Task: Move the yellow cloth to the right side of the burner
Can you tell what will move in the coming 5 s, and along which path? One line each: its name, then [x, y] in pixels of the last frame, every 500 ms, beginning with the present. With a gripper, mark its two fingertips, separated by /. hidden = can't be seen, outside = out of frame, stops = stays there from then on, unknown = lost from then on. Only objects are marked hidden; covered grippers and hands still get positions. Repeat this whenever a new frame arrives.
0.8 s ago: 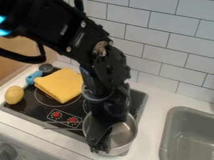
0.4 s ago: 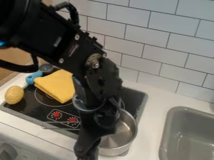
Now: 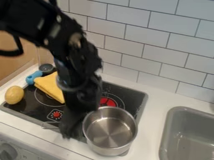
yellow cloth: [64, 85] [64, 85] [64, 85] [64, 85] [64, 85] [64, 85] [66, 84] [77, 87] [99, 94] [120, 101] [131, 104]
steel pot with wire handle: [108, 131] [108, 131] [108, 131] [108, 131] [108, 131] [108, 131] [108, 131] [108, 131] [109, 131] [109, 134] [109, 136]
black robot gripper: [71, 138]/[79, 124] [67, 103]/[74, 88] [61, 82]/[67, 66] [53, 80]/[59, 65] [49, 82]/[55, 68] [53, 86]/[58, 72] [57, 88]/[62, 75] [68, 91]/[72, 77] [91, 98]/[95, 84] [111, 105]/[116, 89] [122, 108]/[126, 92]

